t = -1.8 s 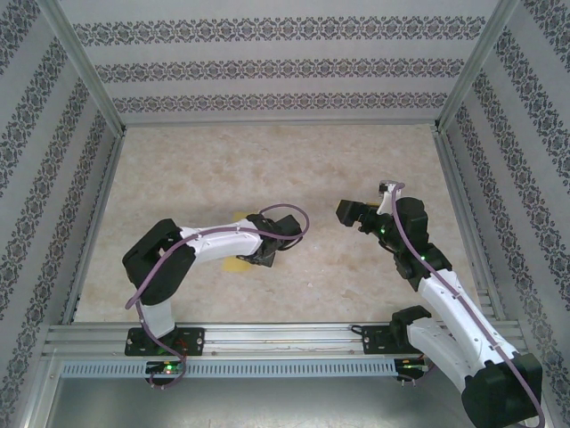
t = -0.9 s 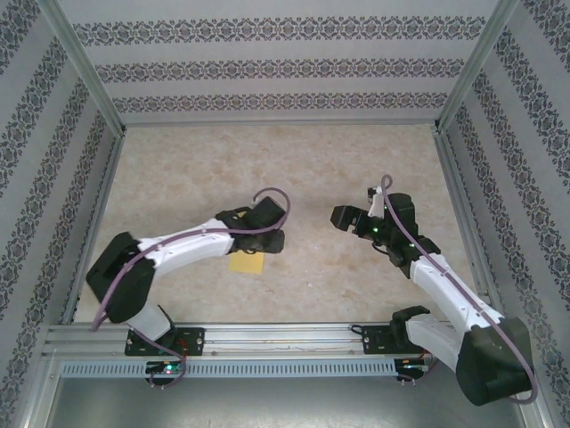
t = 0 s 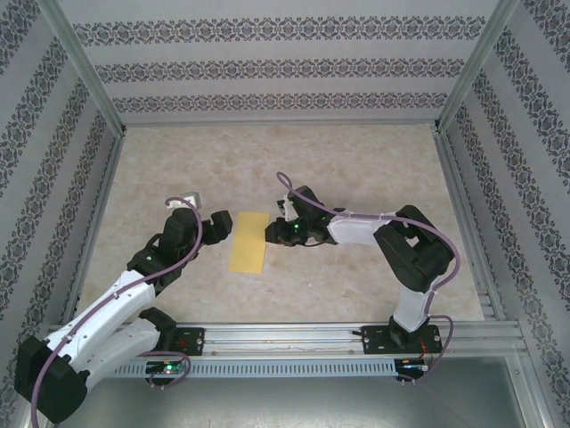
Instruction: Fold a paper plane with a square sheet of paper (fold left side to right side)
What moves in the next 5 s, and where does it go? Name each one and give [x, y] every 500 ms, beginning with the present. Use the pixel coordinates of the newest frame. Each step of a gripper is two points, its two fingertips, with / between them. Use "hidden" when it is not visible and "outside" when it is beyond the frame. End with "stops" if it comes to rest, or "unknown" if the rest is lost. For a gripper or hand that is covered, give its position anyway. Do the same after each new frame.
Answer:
yellow sheet of paper: [250, 243] [250, 243] [258, 243] [264, 243] [269, 243] stops
robot's left gripper: [200, 220]/[225, 215] [197, 222]/[222, 216] [197, 224]/[217, 219] [225, 238]/[238, 234] [245, 241]/[254, 237] [249, 246]/[257, 242] [251, 246]/[258, 242] [253, 245]/[259, 241] [252, 246]/[257, 243] [253, 246]/[256, 244] [254, 246]/[254, 246]
robot's right gripper: [266, 238]/[270, 239] [262, 243]/[262, 243] [267, 245]/[267, 245] [281, 244]/[281, 244] stops

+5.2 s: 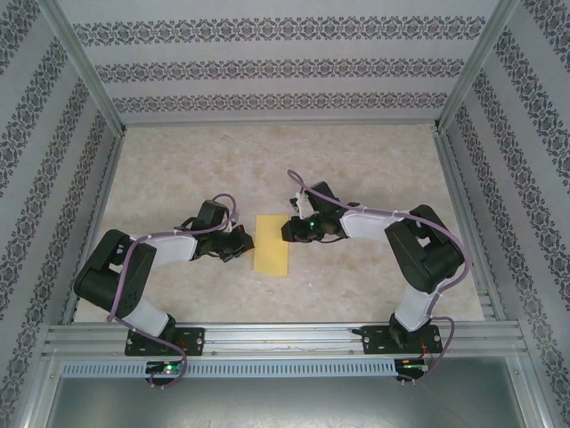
robot's left gripper: [254, 247]/[254, 247] [256, 246]/[256, 246] [256, 246]/[256, 246] [256, 245]/[256, 245] [256, 245]/[256, 245] [250, 235]/[254, 233] [261, 231]/[263, 230] stops
robot's right gripper: [282, 238]/[285, 238] [276, 252]/[288, 246] [270, 279]/[285, 258] [260, 274]/[273, 253] [264, 264]/[264, 263] [267, 268]/[267, 268] [267, 270]/[267, 270] [268, 269]/[268, 269] [278, 263]/[279, 263] [284, 256]/[284, 256] [285, 255]/[286, 255]

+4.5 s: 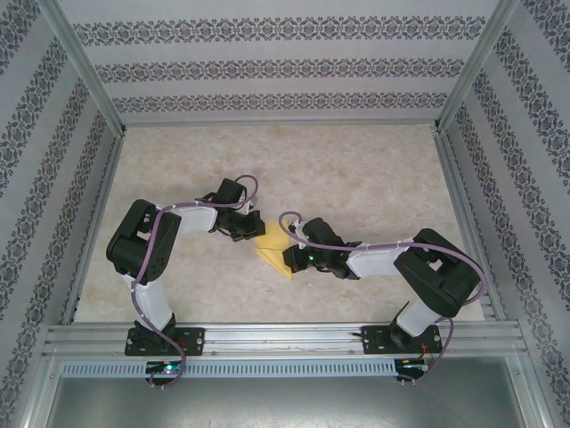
robot's left gripper: [264, 234]/[264, 234] [264, 234]/[264, 234] [264, 234]/[264, 234] [264, 234]/[264, 234] [264, 234]/[265, 234] [260, 221]/[264, 221] [262, 237]/[263, 237] [273, 248]/[274, 248] [271, 253]/[272, 253] stops

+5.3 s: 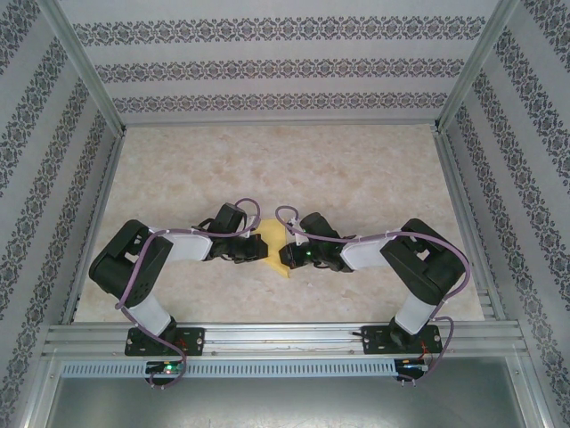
robot's left gripper: [267, 255]/[268, 255] [267, 255]/[268, 255] [267, 255]/[268, 255] [267, 255]/[268, 255] [267, 255]/[268, 255] [267, 255]/[268, 255] [267, 254]/[267, 254] [267, 254]/[267, 254] [265, 251]/[266, 251] [269, 259]/[269, 259] [276, 262]/[276, 262]
robot's right gripper: [280, 257]/[281, 256] [283, 243]/[290, 242] [279, 269]/[279, 269] [280, 274]/[281, 274] [281, 275]/[281, 275] [284, 278]/[284, 278] [284, 274]/[284, 274] [279, 270]/[279, 270] stops

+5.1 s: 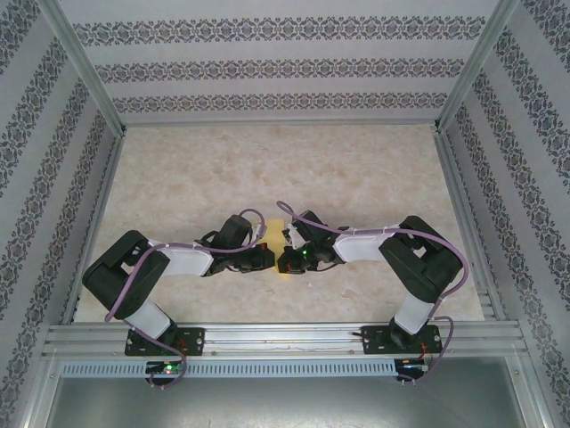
robot's left gripper: [276, 263]/[276, 262] [275, 263]/[275, 263] [272, 260]/[272, 260] [258, 248]/[258, 248] [245, 239]/[245, 239] [269, 254]/[269, 254] [270, 258]/[270, 258] [270, 258]/[270, 258] [270, 256]/[270, 256] [258, 231]/[265, 229] [233, 229]/[245, 225]
robot's right gripper: [280, 272]/[280, 272] [280, 271]/[280, 271] [280, 271]/[281, 271] [280, 272]/[280, 272] [280, 272]/[280, 272] [280, 272]/[280, 272] [280, 272]/[280, 272] [286, 276]/[286, 276] [300, 271]/[306, 271] [292, 248]/[303, 247] [281, 248]/[284, 247]

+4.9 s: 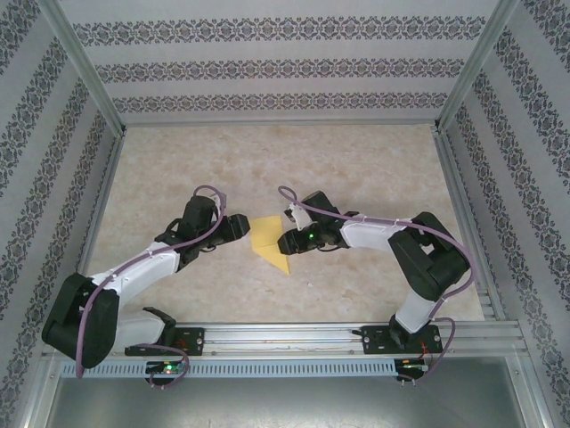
robot's left gripper: [236, 227]/[247, 224] [234, 232]/[245, 227] [246, 233]/[256, 228] [253, 230]/[256, 229] [258, 228]/[258, 228] [260, 224]/[260, 224] [259, 224]/[259, 224] [259, 224]/[259, 224] [260, 225]/[260, 225] [246, 220]/[252, 217] [221, 223]/[227, 218]
robot's right gripper: [280, 248]/[288, 246] [282, 245]/[283, 245] [283, 244]/[283, 244] [283, 244]/[283, 244] [291, 238]/[299, 236] [274, 261]/[289, 253] [271, 262]/[283, 254] [273, 262]/[283, 255] [277, 259]/[281, 256] [279, 258]/[279, 258] [279, 261]/[279, 261]

